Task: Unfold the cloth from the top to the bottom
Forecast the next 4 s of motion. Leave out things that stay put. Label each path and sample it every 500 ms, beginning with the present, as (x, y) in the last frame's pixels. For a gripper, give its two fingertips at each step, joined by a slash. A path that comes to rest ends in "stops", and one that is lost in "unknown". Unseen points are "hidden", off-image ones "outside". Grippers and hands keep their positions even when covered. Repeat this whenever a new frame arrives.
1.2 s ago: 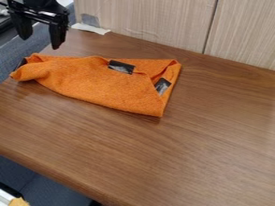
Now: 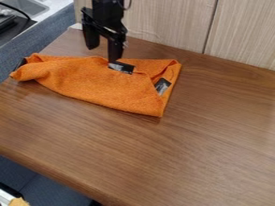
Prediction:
orange cloth: (105, 81) (104, 81) (104, 81) (103, 81) (99, 83) (92, 89) (86, 96) (84, 98) (83, 99)
black robot gripper: (92, 49)/(113, 62) (103, 59)/(119, 70) (107, 66)/(116, 72) (105, 63)/(110, 67) (89, 54)/(95, 58) (66, 86)/(71, 90) (44, 118)/(48, 121) (41, 134)/(48, 136) (40, 130)/(48, 135)

